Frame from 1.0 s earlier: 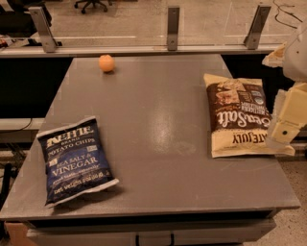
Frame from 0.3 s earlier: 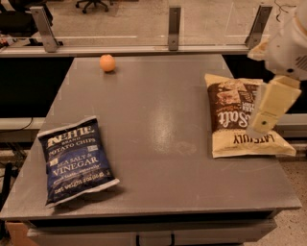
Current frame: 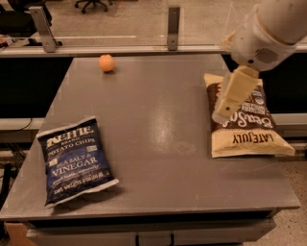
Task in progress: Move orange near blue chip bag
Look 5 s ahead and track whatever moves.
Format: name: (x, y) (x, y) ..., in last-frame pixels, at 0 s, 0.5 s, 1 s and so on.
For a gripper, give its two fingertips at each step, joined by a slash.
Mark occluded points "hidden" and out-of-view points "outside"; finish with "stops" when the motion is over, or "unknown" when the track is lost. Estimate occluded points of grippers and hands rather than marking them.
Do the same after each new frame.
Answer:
robot gripper: (218, 120)/(221, 46) (169, 107)/(183, 43) (152, 102)/(170, 42) (130, 95)/(152, 43) (106, 88)/(129, 44) (89, 85)/(113, 46) (82, 85)/(105, 50) (87, 81)/(106, 52) (92, 78)/(105, 56) (100, 71)/(104, 58) (103, 67)/(106, 54)

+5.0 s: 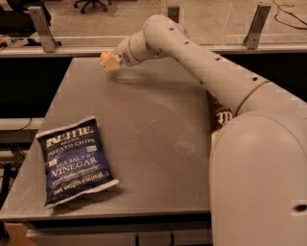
orange: (107, 60) (107, 60) (109, 69) (113, 83) (117, 97) (118, 111) (114, 120) (113, 124) (116, 126) (118, 127) (121, 126)
robot gripper: (103, 67)/(106, 54) (104, 69)/(106, 55) (108, 80)/(108, 63) (113, 94)/(111, 76) (119, 109)/(115, 89) (121, 122)/(113, 102) (118, 131)/(108, 111) (121, 136)/(106, 110) (135, 144)/(104, 96) (144, 129)/(124, 81) (160, 100)/(161, 54)

